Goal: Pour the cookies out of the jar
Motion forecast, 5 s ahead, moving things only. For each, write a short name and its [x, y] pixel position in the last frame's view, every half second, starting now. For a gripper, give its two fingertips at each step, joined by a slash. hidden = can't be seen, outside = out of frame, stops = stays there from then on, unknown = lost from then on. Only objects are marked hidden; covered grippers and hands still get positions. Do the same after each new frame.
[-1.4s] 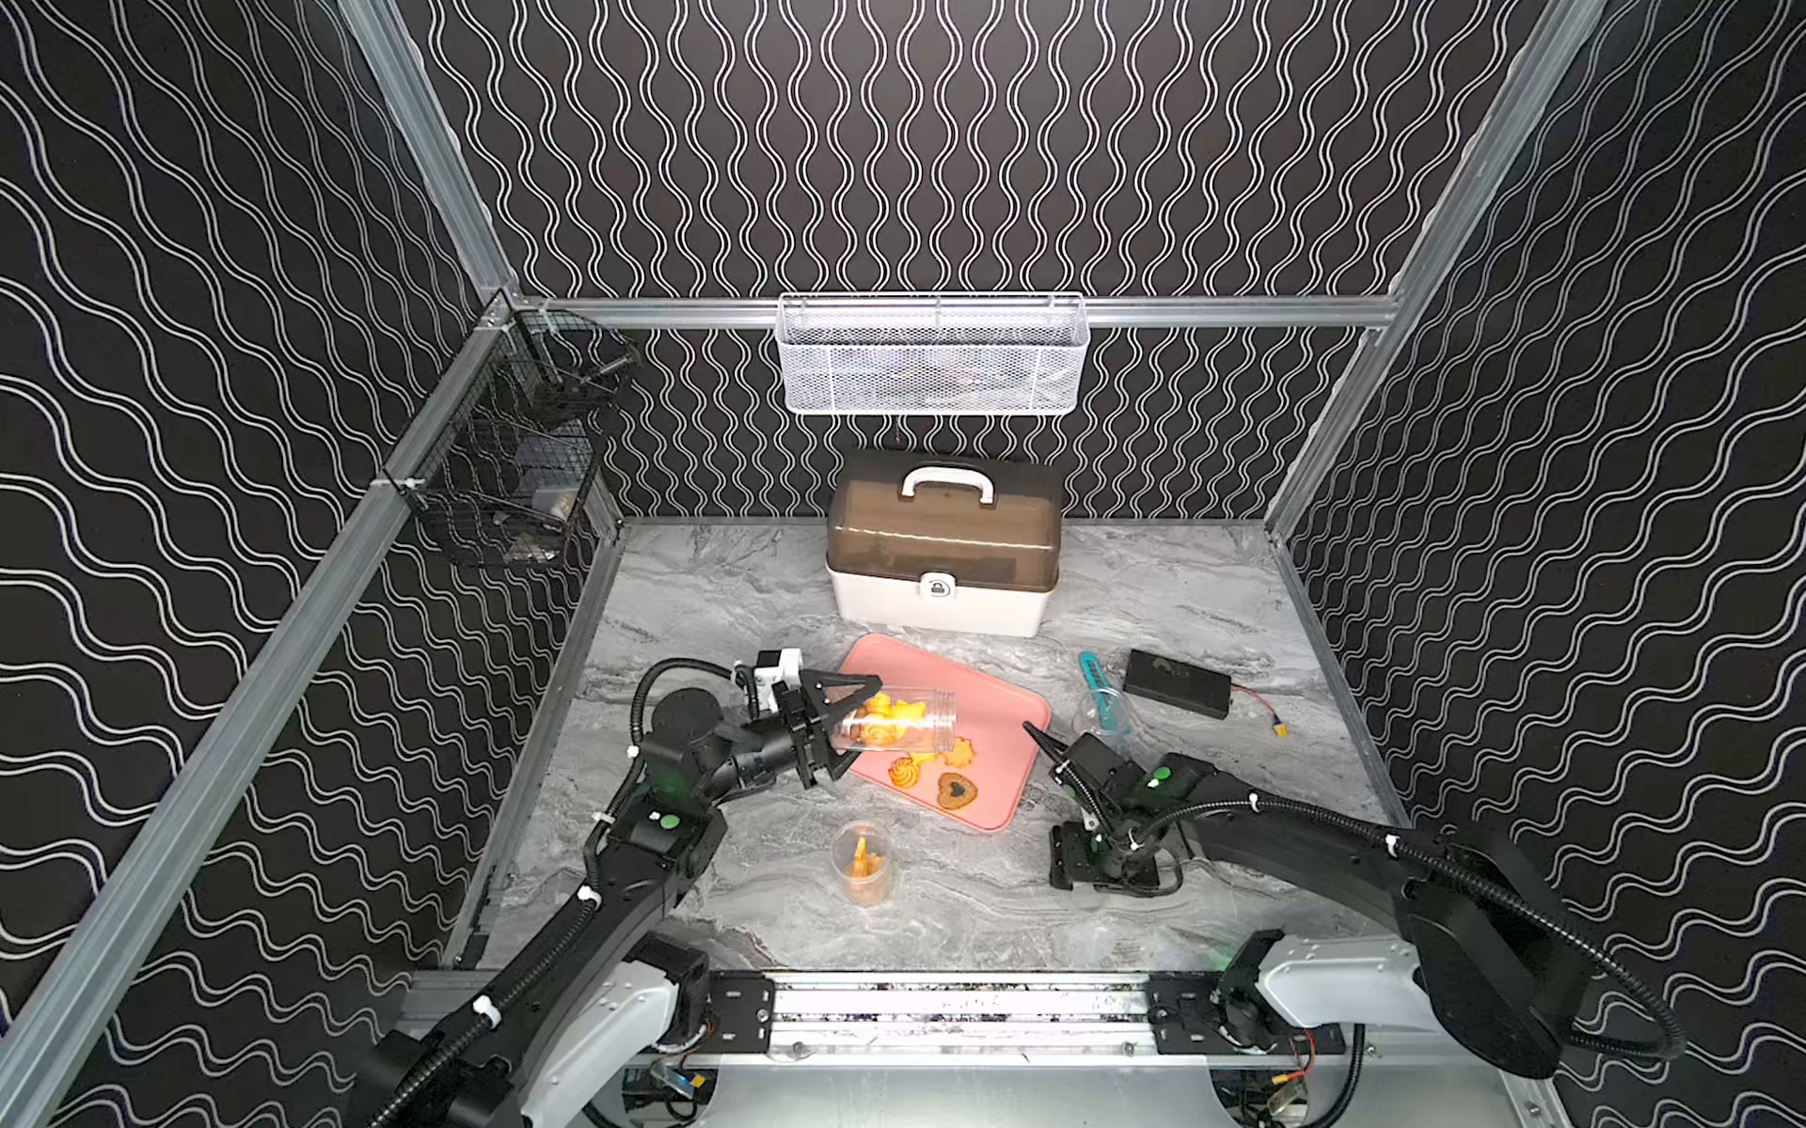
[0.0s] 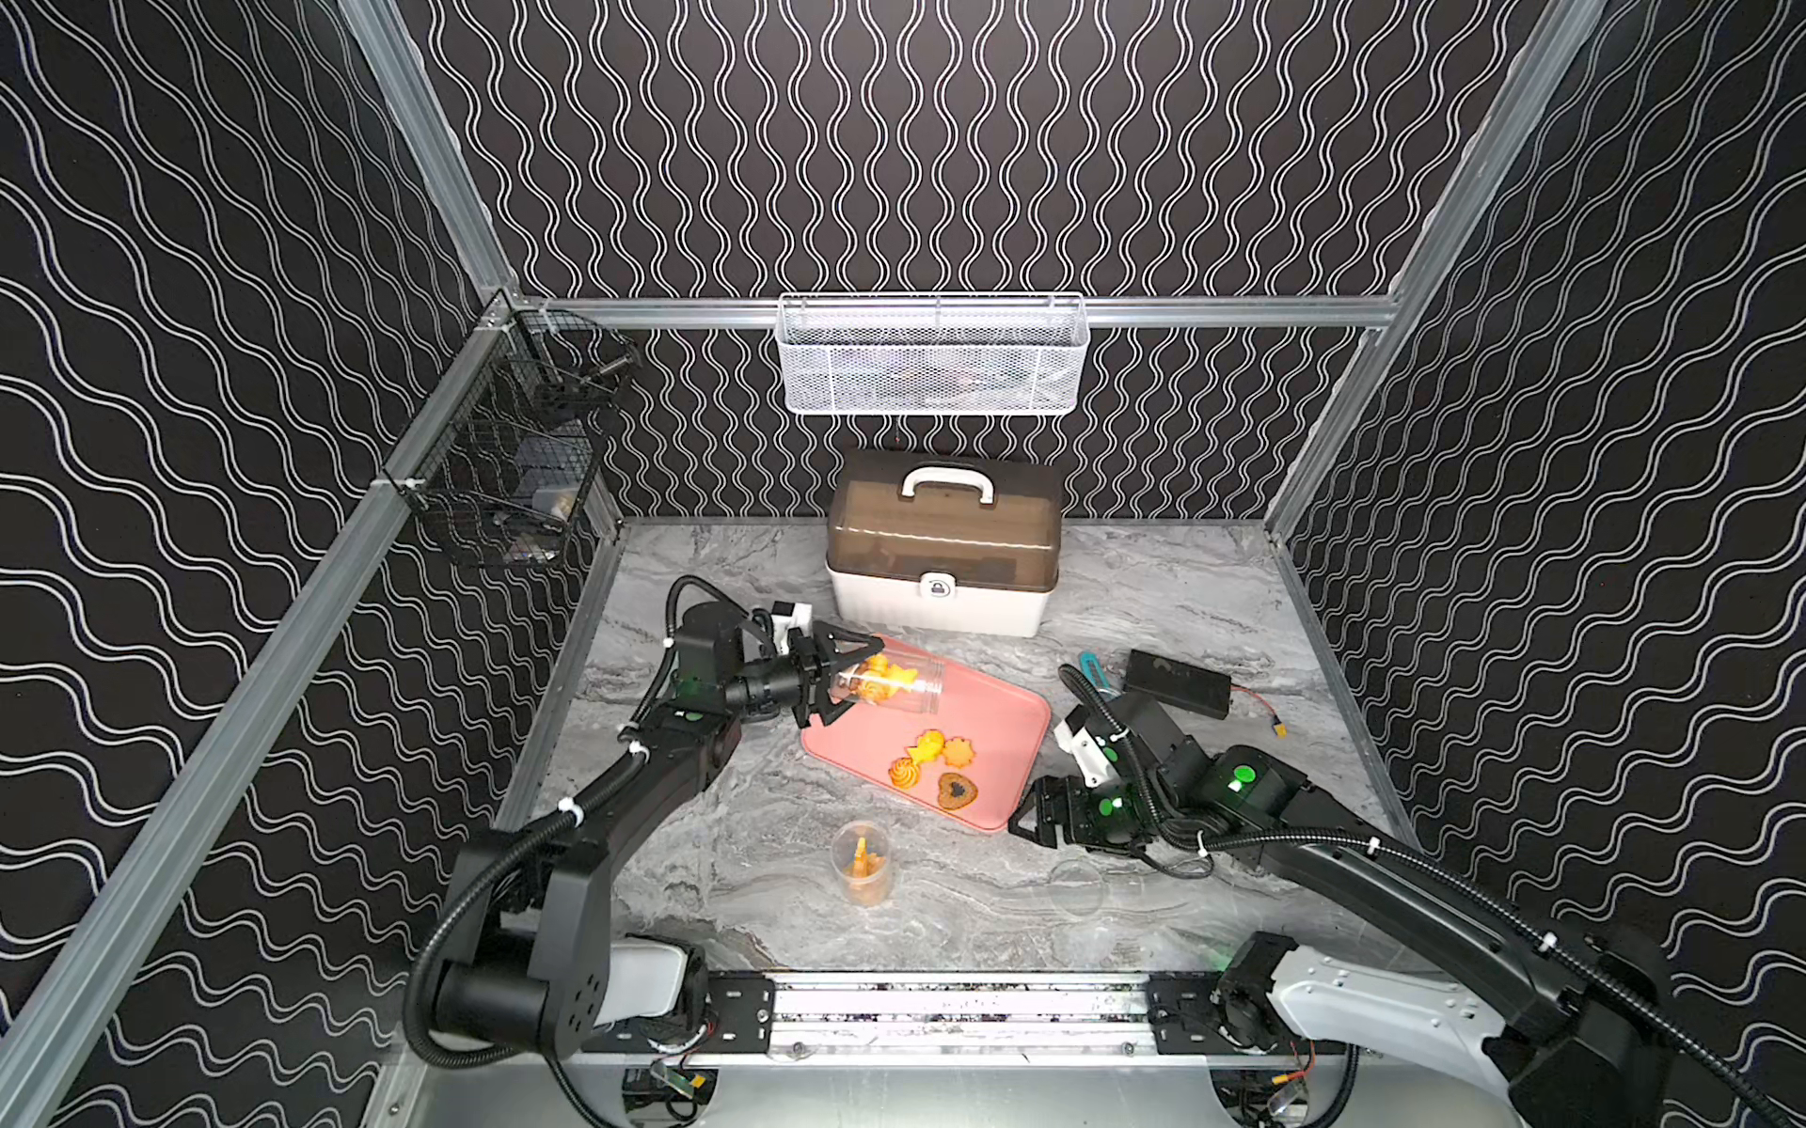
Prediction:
clear plastic jar: [889, 685] [889, 699] [889, 713] [889, 722] [888, 719] [886, 711] stops
robot's left gripper: [876, 681]/[882, 644] [877, 696]/[893, 664] stops

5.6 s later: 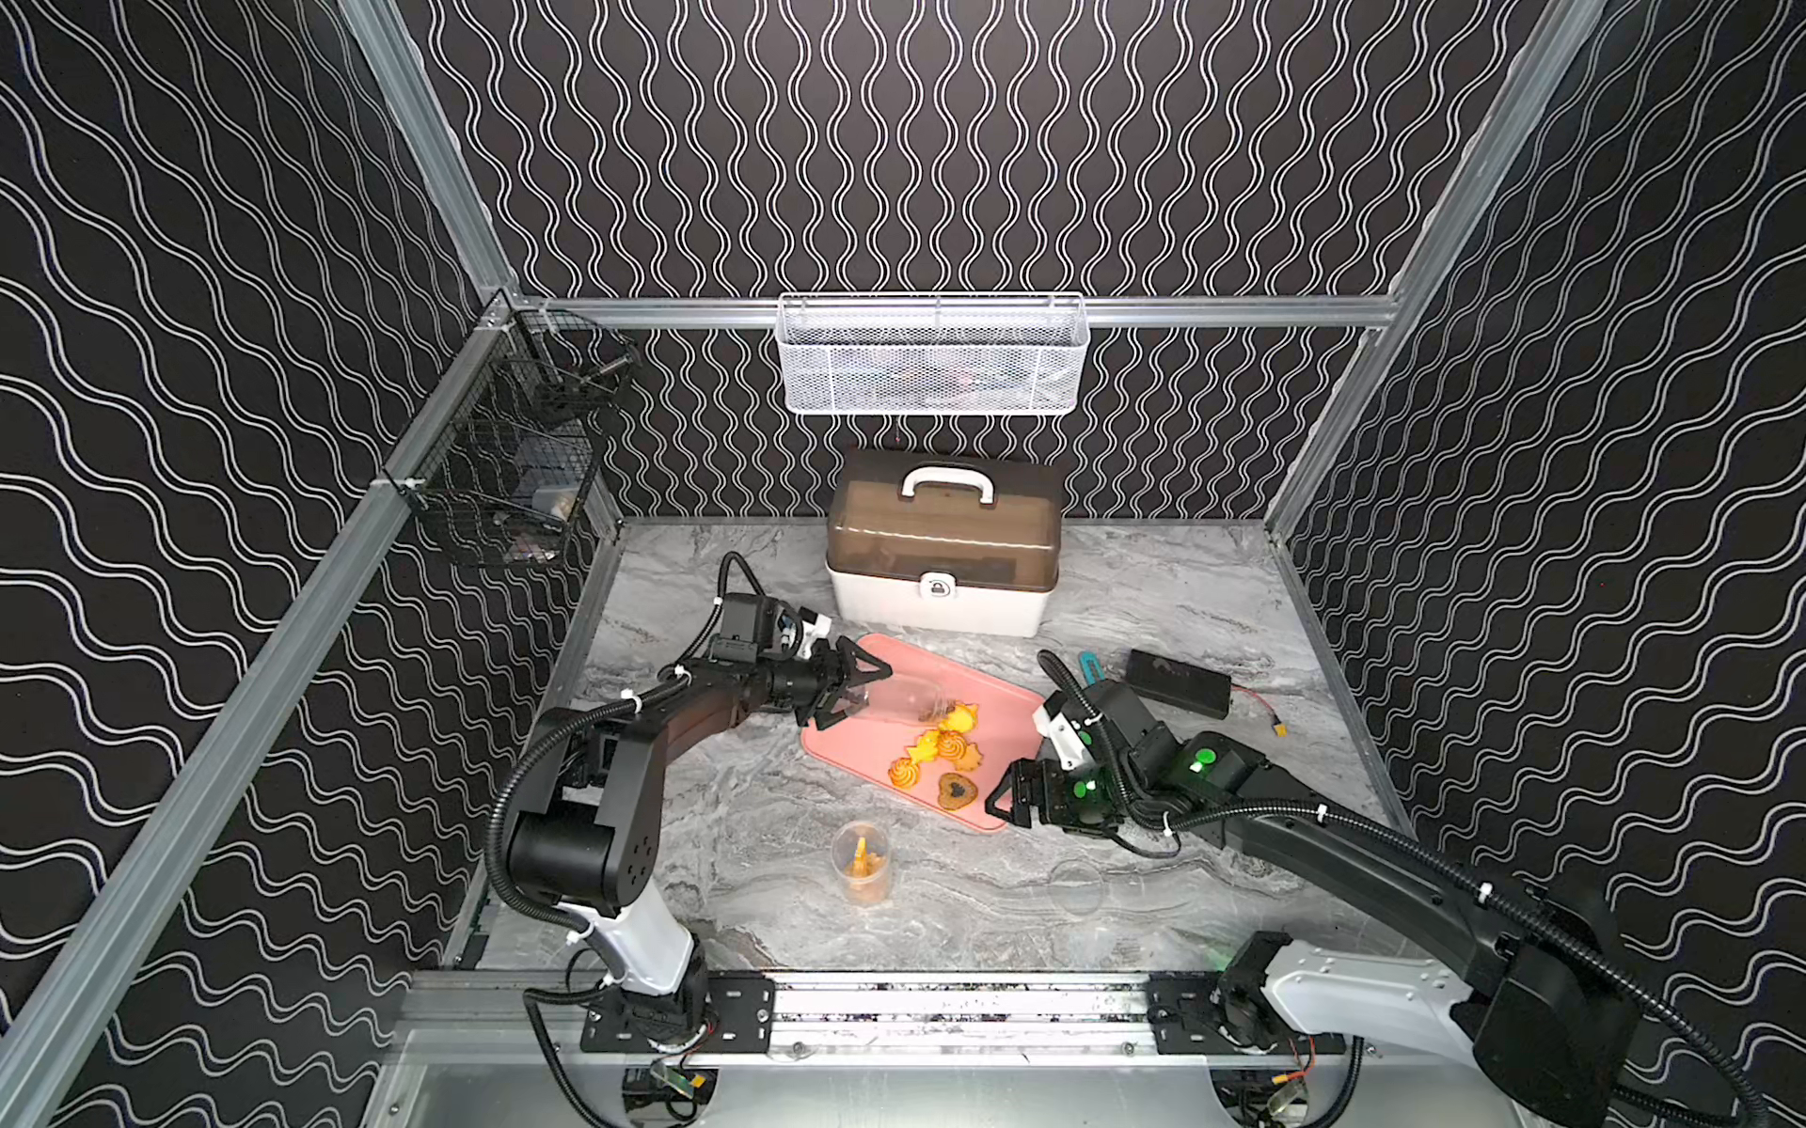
clear plastic jar: [889, 702] [887, 693] [883, 685] [892, 674] [898, 647] [912, 629] [931, 652] [941, 654] stops
robot's left gripper: [869, 700]/[890, 669] [865, 693]/[889, 664] [854, 687]/[880, 660] [863, 663]/[880, 631] [866, 642]/[863, 603] [889, 633]/[880, 594] [912, 643]/[906, 604] [920, 647]/[914, 608] stops
robot's right gripper: [987, 807]/[1044, 816] [987, 806]/[1044, 816] [986, 805]/[1044, 815] [1000, 750]/[1056, 767] [1013, 662]/[1043, 701] [975, 637]/[992, 680] [963, 626]/[977, 666] stops

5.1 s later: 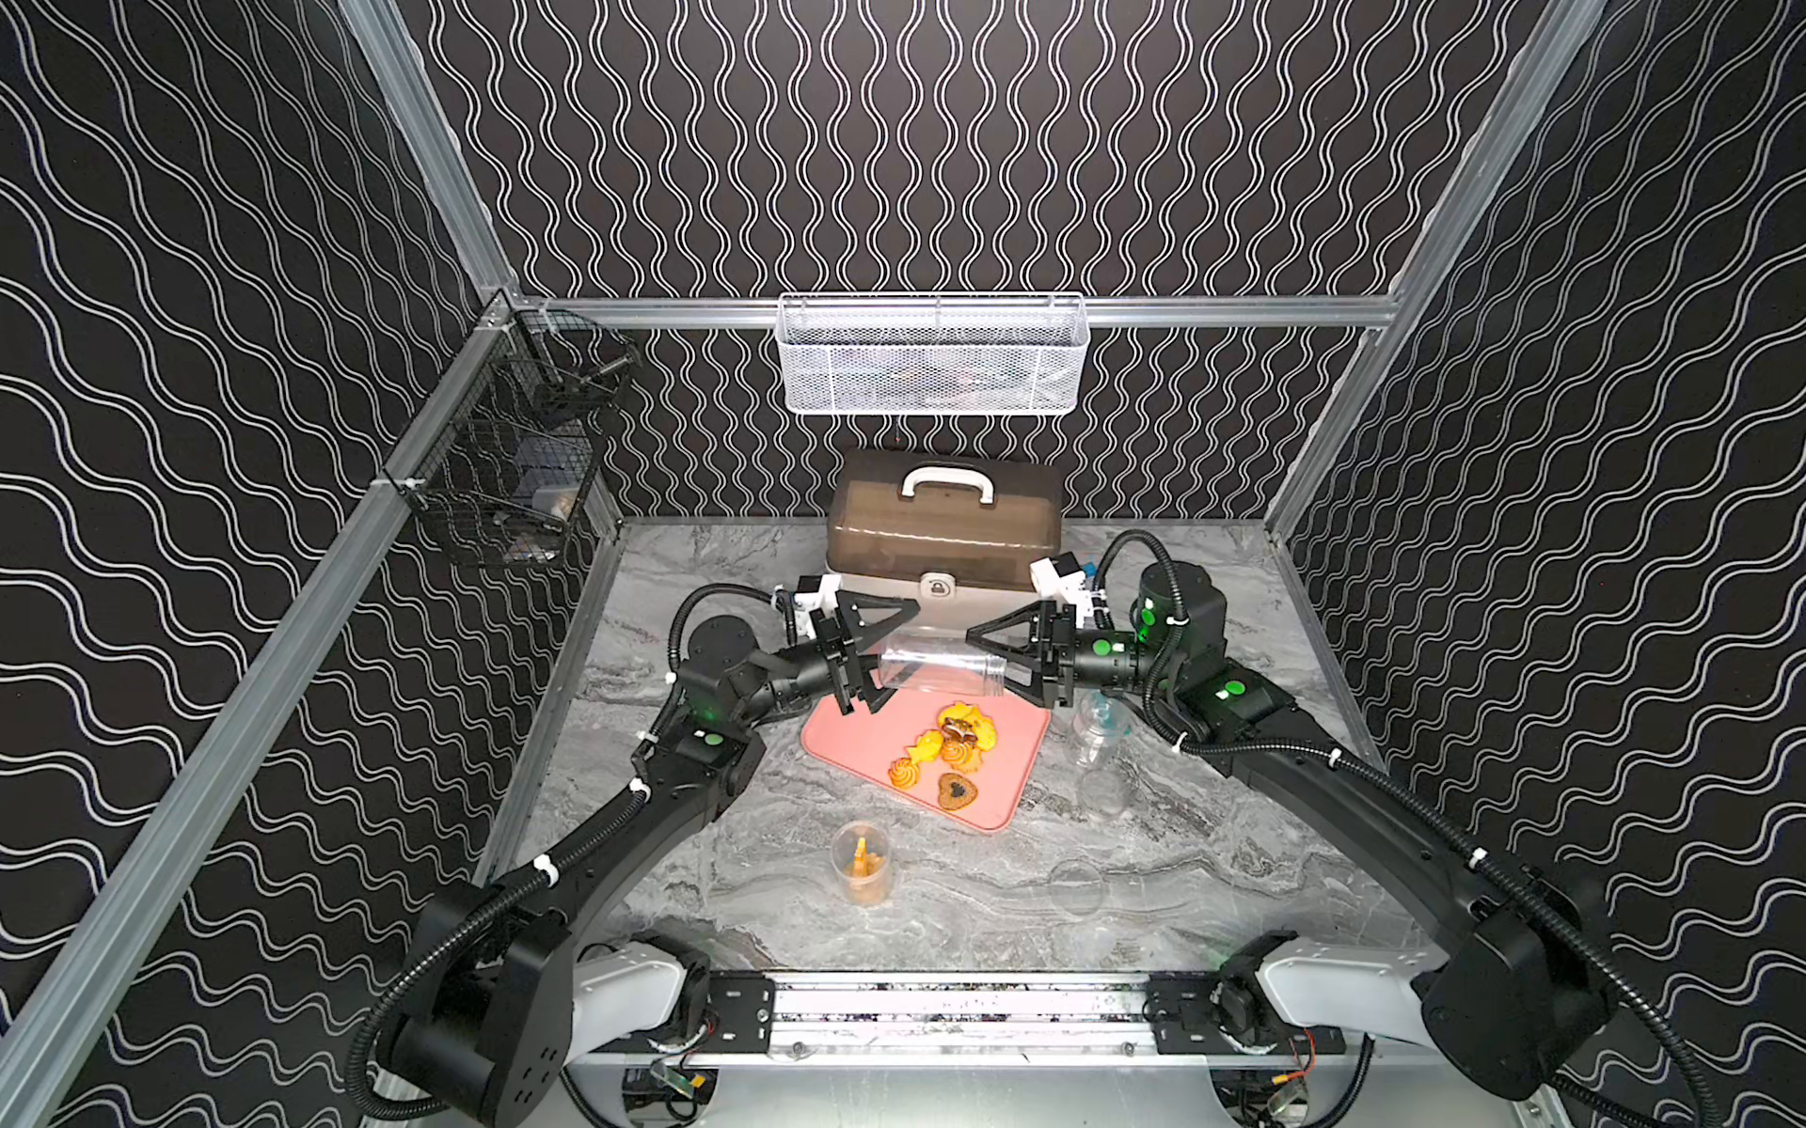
clear plastic jar: [945, 660] [966, 669] [993, 699] [1024, 756] [1053, 807] [1064, 818] stops
robot's left gripper: [922, 657]/[917, 607] [909, 681]/[914, 624] [857, 678]/[881, 634] [851, 704]/[880, 663] stops
robot's right gripper: [969, 636]/[975, 664] [986, 638]/[993, 669] [1021, 668]/[1030, 700] [1043, 733]/[1064, 763] [1067, 777]/[1100, 804] [1076, 791]/[1115, 814] [1079, 800]/[1121, 822] [1081, 805]/[1124, 825] [1068, 805]/[1119, 822] [1058, 799]/[1120, 817] [1048, 794]/[1120, 813]

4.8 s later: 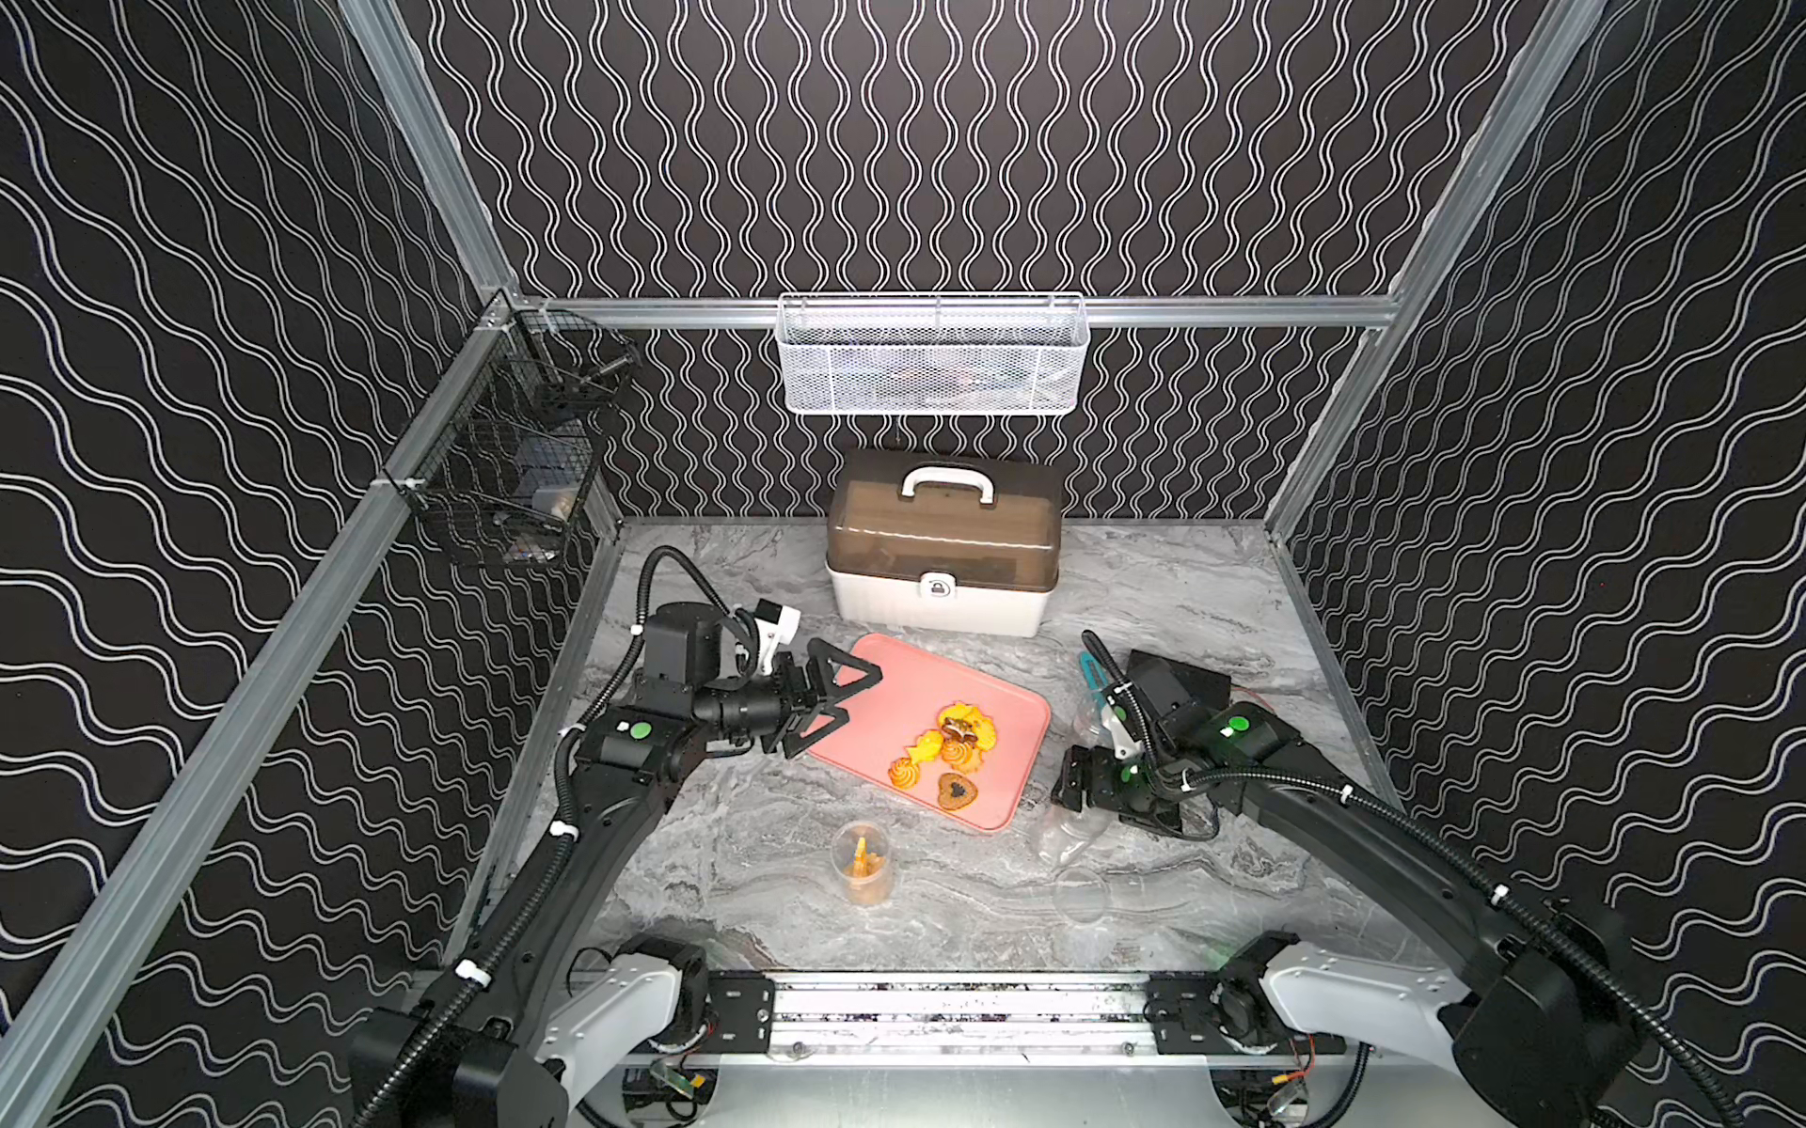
robot's left gripper: [848, 714]/[879, 673] [848, 713]/[879, 673] [829, 713]/[869, 679] [752, 748]/[814, 709] [694, 789]/[762, 740] stops
robot's right gripper: [1053, 798]/[1120, 816] [1049, 783]/[1122, 802] [1050, 744]/[1122, 758] [913, 813]/[986, 786] [839, 864]/[912, 819] [834, 872]/[905, 824] [836, 872]/[898, 830] [841, 866]/[891, 832] stops

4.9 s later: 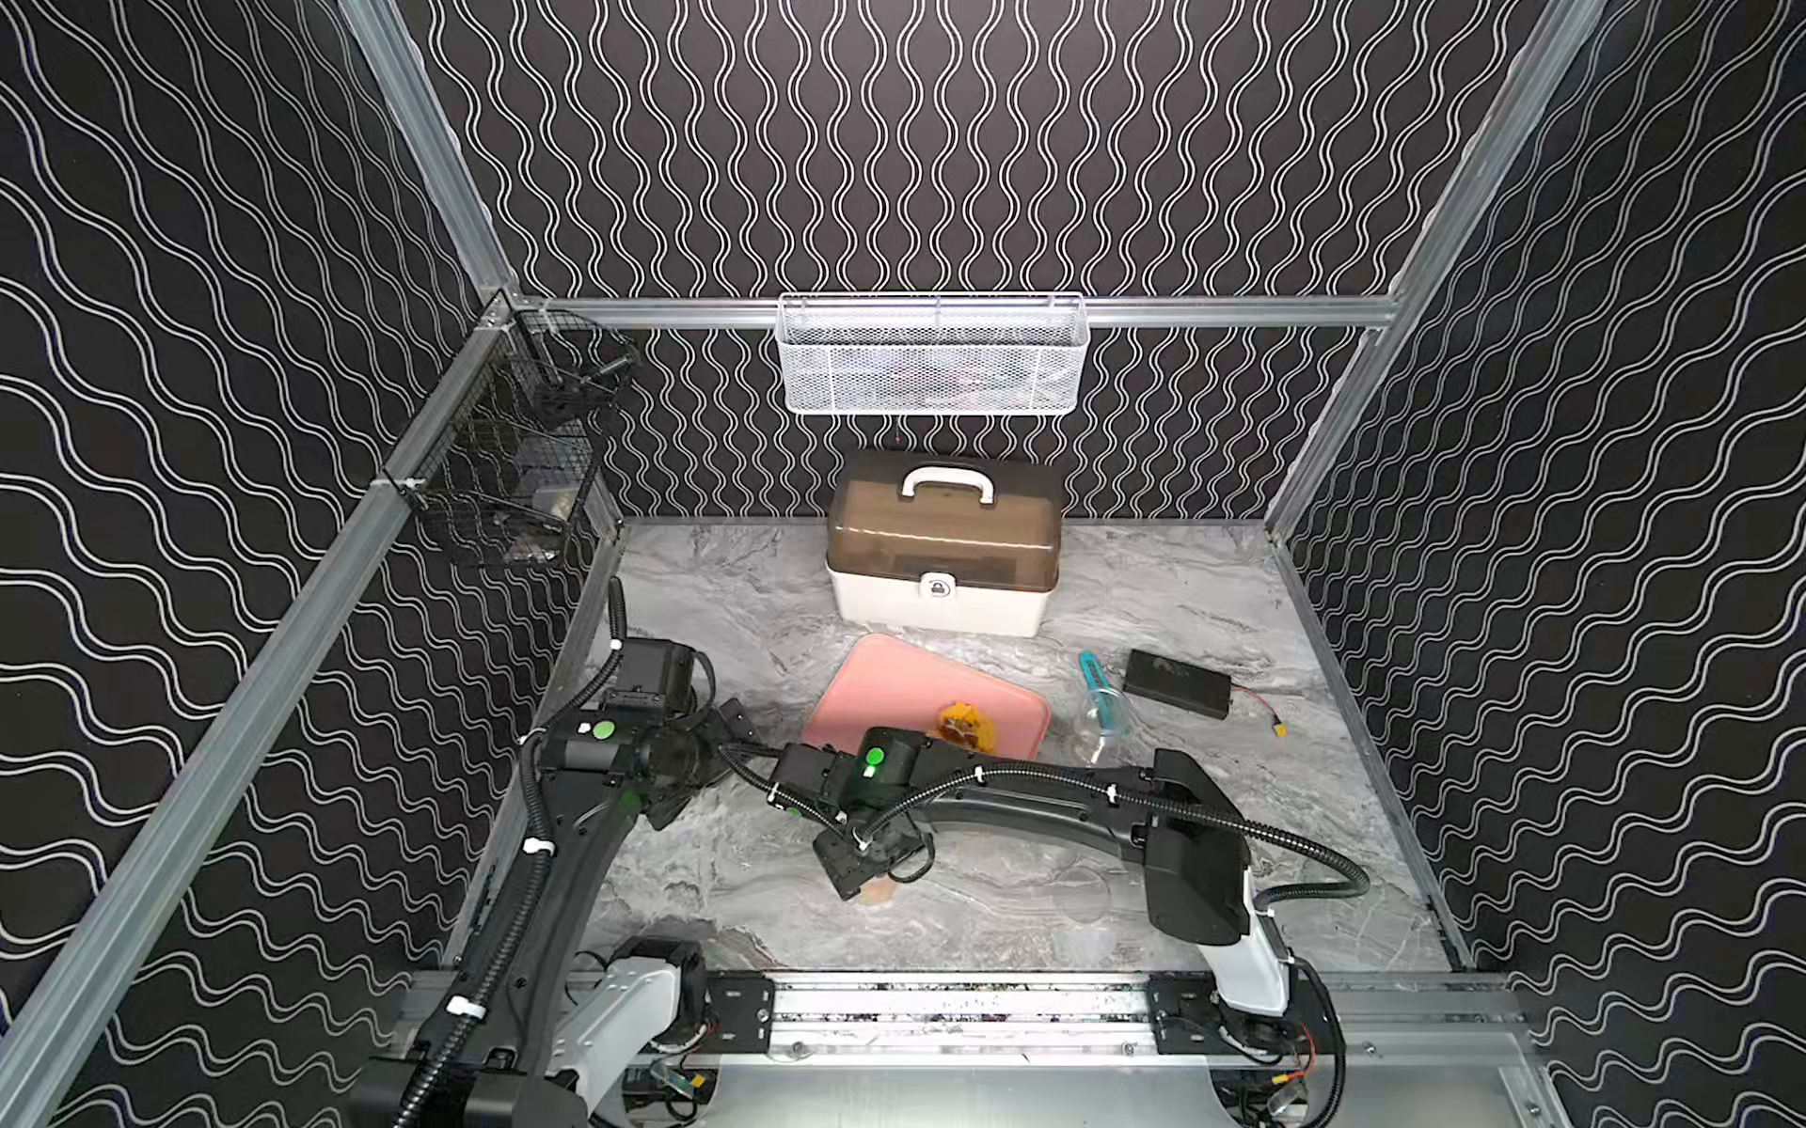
clear plastic jar: [869, 866] [877, 857] [908, 823] [958, 771] [1006, 732] [1005, 704] [990, 695] [983, 697] [977, 703] [969, 704] [963, 707]
robot's left gripper: [690, 793]/[757, 742] [695, 791]/[761, 740] [713, 781]/[776, 732] [759, 756]/[814, 711] [836, 732]/[868, 693] [883, 701]/[887, 662] [926, 700]/[921, 664] [945, 711]/[947, 674] stops
robot's right gripper: [847, 876]/[895, 844] [852, 873]/[899, 844] [888, 834]/[937, 811] [953, 767]/[1003, 761] [1015, 720]/[1056, 735] [1015, 690]/[1035, 715] [1009, 675]/[1017, 699] [1006, 670]/[1012, 695] [997, 685]/[1003, 709] stops

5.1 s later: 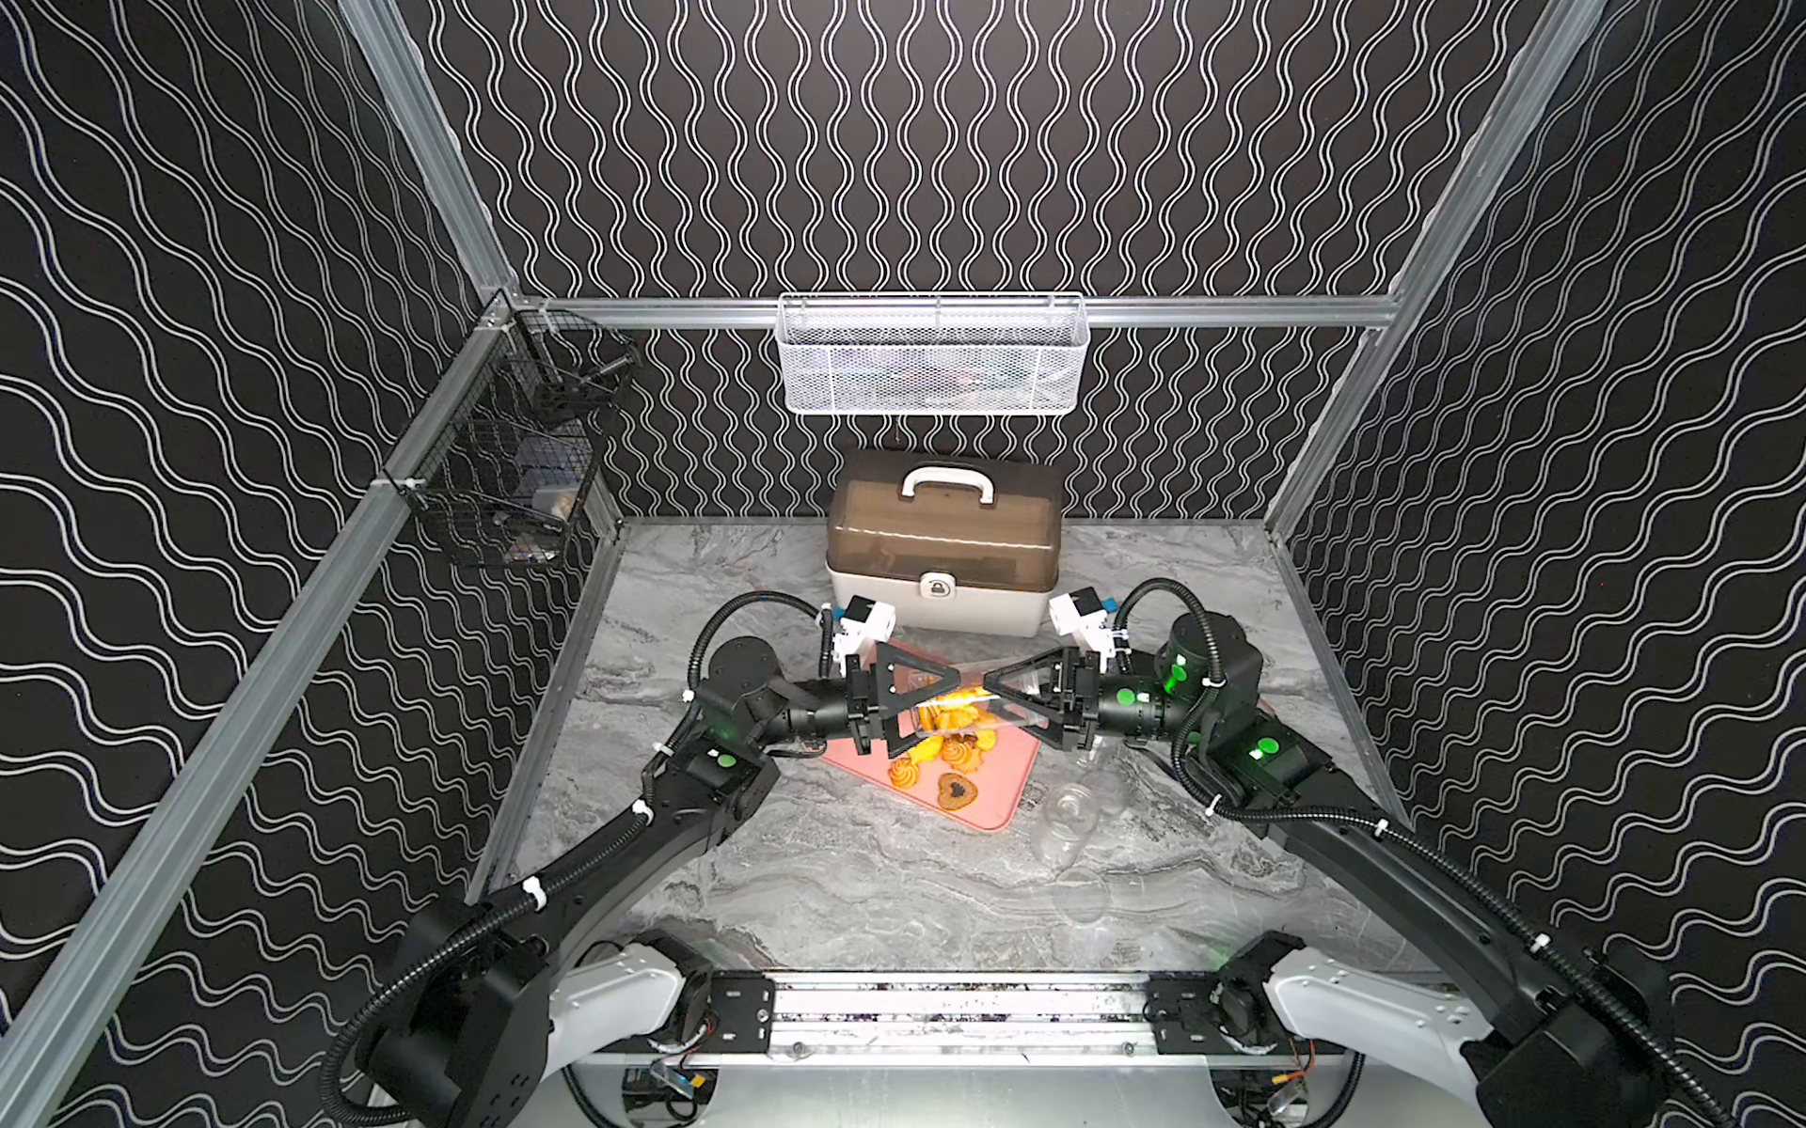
robot's right gripper: [986, 679]/[991, 702] [987, 678]/[992, 702] [993, 676]/[1004, 708] [1011, 684]/[1023, 712] [1023, 688]/[1033, 713] [1027, 691]/[1036, 713] [1034, 695]/[1041, 713] [1028, 680]/[1042, 697] stops

